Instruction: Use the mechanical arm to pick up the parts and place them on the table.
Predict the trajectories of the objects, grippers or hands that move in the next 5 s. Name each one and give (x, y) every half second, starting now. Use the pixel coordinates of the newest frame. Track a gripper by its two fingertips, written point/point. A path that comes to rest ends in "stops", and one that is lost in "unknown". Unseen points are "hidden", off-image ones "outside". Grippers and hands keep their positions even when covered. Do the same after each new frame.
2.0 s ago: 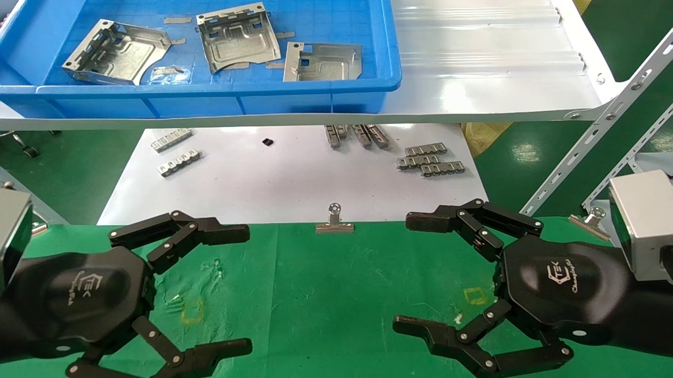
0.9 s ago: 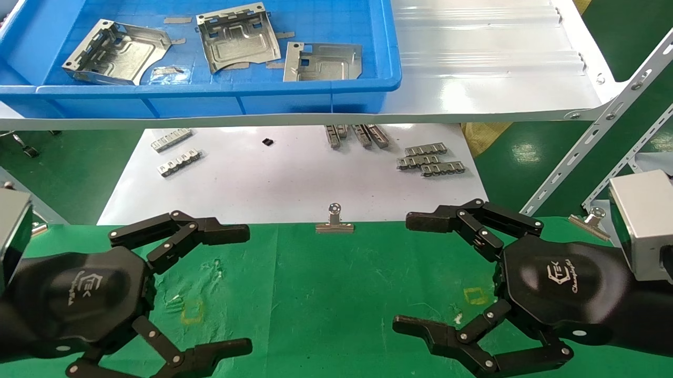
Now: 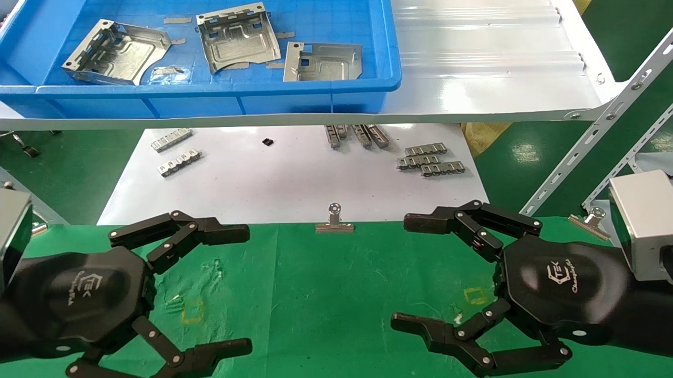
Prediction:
robot's left gripper: (249, 332)/(246, 238) (249, 332)/(246, 238) (250, 298)/(245, 208) (259, 78)/(234, 17) (233, 9)/outside (175, 13)/outside (139, 32)/outside (126, 51)/(86, 15) (124, 47)/(87, 19) (110, 33)/(85, 16) (109, 20)/(100, 14)
robot's right gripper: (399, 322)/(404, 222) (391, 308)/(396, 231) (383, 283)/(386, 249) (383, 269)/(383, 261) stops

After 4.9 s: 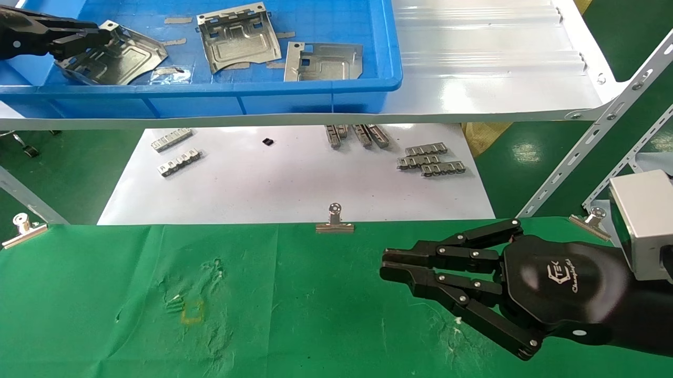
stamped metal bracket: (113, 56) (130, 13) (196, 69) (224, 250) (198, 281) (179, 306) (187, 306) stops
robot's left gripper: (107, 29)/(96, 22) outside outside (246, 211)/(247, 201) (204, 270)/(205, 265) (200, 281)/(200, 278) (199, 280)/(201, 272) (211, 287)/(211, 259) (220, 289)/(216, 243) (233, 295)/(229, 239) (248, 300)/(243, 237)
robot's right gripper: (382, 270)/(383, 261) (384, 284)/(387, 248) (392, 310)/(397, 230) (399, 323)/(404, 222) stops

